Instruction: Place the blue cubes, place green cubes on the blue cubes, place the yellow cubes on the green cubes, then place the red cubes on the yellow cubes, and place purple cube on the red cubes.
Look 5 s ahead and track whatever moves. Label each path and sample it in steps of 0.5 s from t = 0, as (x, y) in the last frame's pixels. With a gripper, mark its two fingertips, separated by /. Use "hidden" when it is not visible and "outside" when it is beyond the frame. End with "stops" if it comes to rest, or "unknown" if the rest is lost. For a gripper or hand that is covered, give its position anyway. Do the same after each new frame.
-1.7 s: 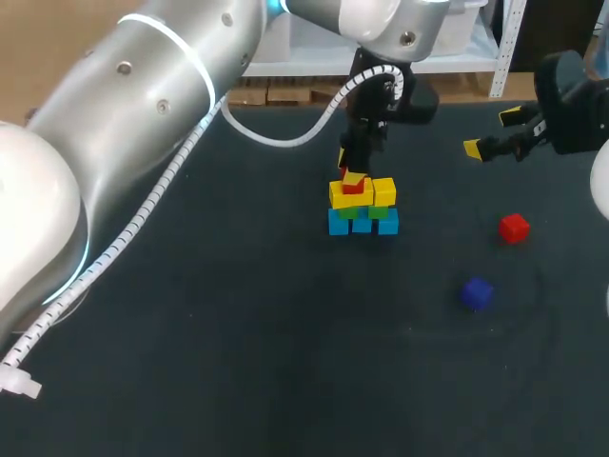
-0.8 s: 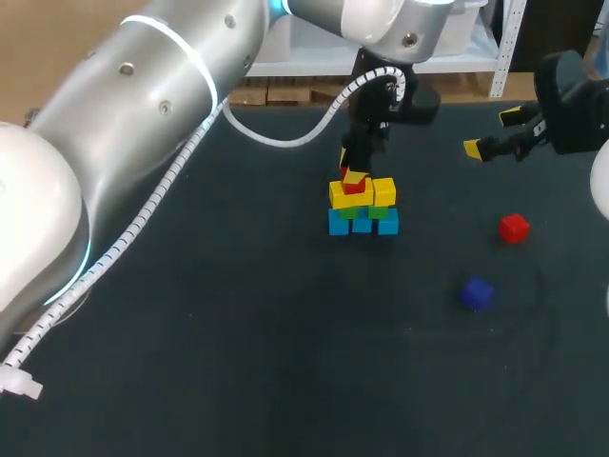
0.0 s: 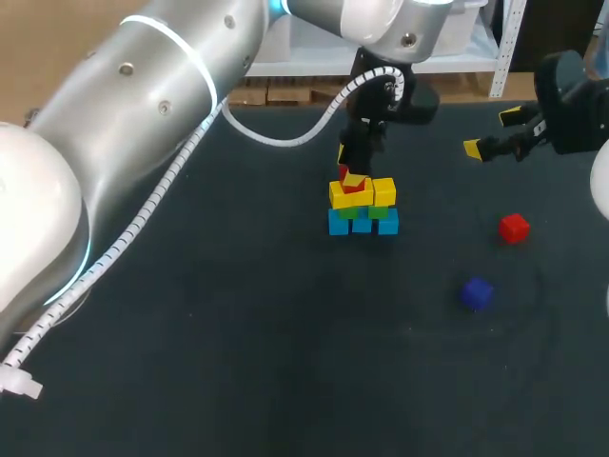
robot's left gripper: (346, 163)/(350, 181) (345, 144)/(356, 181) (316, 111)/(340, 149) (263, 113)/(307, 153) (207, 141)/(264, 170) (187, 155)/(244, 180) (169, 131)/(225, 151) (174, 98)/(227, 119) (183, 93)/(235, 117) stops
robot's right gripper: (470, 148)/(503, 121) (470, 148)/(503, 121) (470, 148)/(503, 121) (470, 148)/(503, 121) (470, 148)/(503, 121) (470, 148)/(503, 121) (470, 148)/(503, 121) (470, 148)/(503, 121) (470, 148)/(503, 121) (470, 148)/(503, 121) (473, 165)/(505, 137)

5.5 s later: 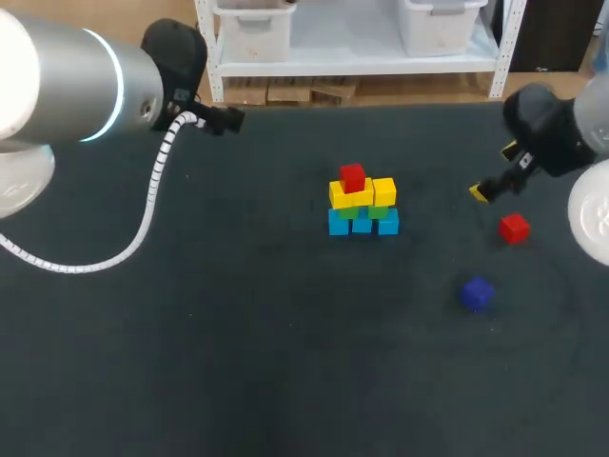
red cube: (514, 228) (514, 228) (514, 228) (514, 229) (513, 229) (517, 233) (518, 231) (519, 228) (486, 210) (452, 189) (415, 182)
robot's right gripper: (478, 193)/(507, 158) (505, 191)/(518, 144) (528, 226)/(515, 181) (528, 246)/(511, 207) (524, 241)/(511, 213) (520, 234)/(515, 221) (524, 247)/(509, 215) (520, 233)/(515, 218) (483, 215)/(483, 200) (450, 193)/(451, 179) (410, 184)/(409, 170)

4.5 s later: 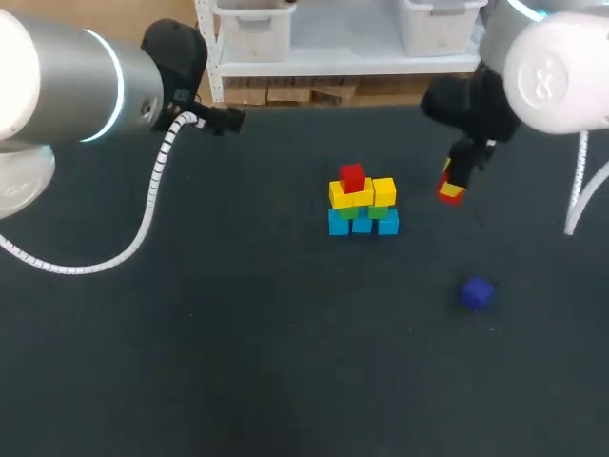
red cube: (452, 189) (415, 182) (390, 176) (381, 174) stops
robot's right gripper: (450, 193)/(451, 179) (410, 184)/(409, 170) (388, 181)/(386, 167) (379, 181)/(376, 167) (373, 180)/(371, 166) (374, 180)/(373, 166) (373, 185)/(371, 150) (409, 170)/(408, 129) (449, 209)/(445, 165) (469, 256)/(453, 203) (490, 284)/(470, 230)

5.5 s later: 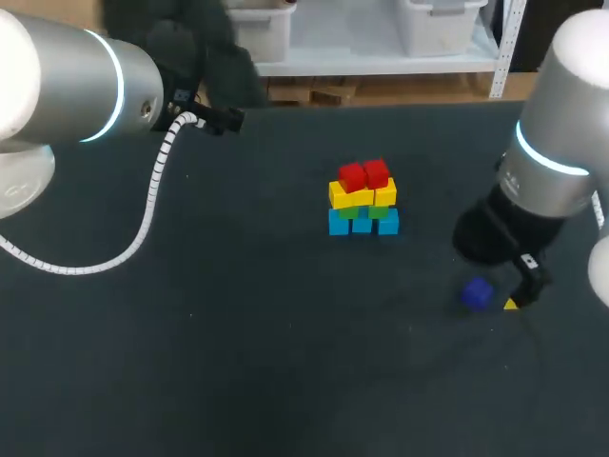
purple cube: (477, 293) (477, 291) (477, 289) (477, 287) (461, 234) (432, 170) (386, 164) (372, 156) (370, 155) stops
robot's right gripper: (508, 303)/(474, 255) (503, 304)/(468, 262) (491, 303)/(469, 278) (486, 292)/(475, 275) (467, 242)/(464, 225) (438, 179)/(435, 162) (394, 171)/(390, 154) (379, 163)/(377, 147) (375, 161)/(373, 146) stops

